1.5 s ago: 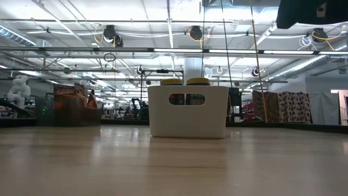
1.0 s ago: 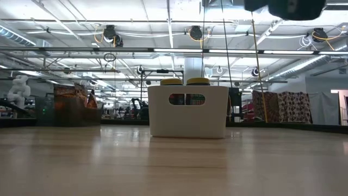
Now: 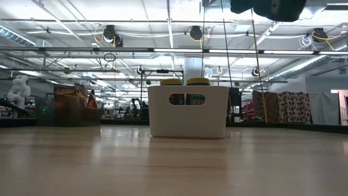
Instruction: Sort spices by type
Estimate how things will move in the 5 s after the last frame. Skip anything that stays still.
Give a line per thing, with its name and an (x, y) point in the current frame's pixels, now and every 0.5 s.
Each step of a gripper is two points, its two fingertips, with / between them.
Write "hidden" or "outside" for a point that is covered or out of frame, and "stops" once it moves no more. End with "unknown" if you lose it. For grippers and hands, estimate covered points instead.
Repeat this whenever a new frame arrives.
robot's right gripper: (235, 10)/(235, 10) (232, 11)/(232, 11) (227, 16)/(227, 16) (225, 18)/(225, 18) (225, 19)/(225, 19) (218, 2)/(218, 2) outside outside outside outside (263, 9)/(263, 9)

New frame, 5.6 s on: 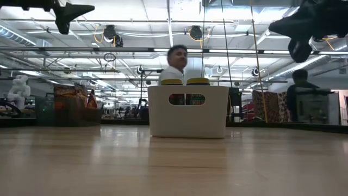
robot's left gripper: (95, 7)/outside (92, 10)/outside (92, 31)/(86, 10) (91, 34)/(85, 14) (91, 31)/(83, 10) (89, 25)/(79, 2) (90, 46)/(83, 27) (90, 52)/(83, 35) stops
robot's right gripper: (270, 27)/(270, 27) (274, 33)/(274, 33) (273, 51)/(273, 51) (273, 60)/(273, 60) (269, 55)/(269, 55) (269, 50)/(269, 50) (269, 55)/(269, 55) stops

